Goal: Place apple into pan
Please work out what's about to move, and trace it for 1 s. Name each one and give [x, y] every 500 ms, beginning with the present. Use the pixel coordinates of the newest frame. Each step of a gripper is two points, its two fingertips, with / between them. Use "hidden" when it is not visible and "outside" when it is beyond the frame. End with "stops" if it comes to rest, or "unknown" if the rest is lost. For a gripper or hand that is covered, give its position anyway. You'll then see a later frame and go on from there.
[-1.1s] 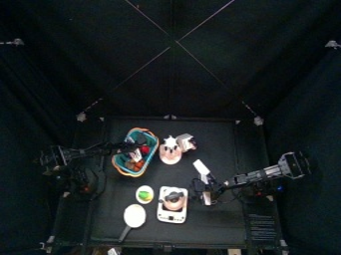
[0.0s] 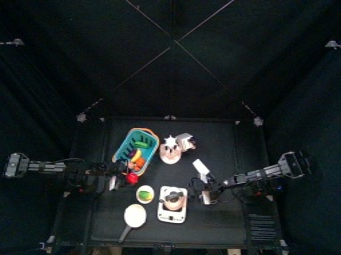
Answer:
red apple: [131, 179] [133, 204] [134, 211]
left gripper: [132, 174]/[130, 184] [135, 200]/[131, 209] [137, 208]/[132, 216]

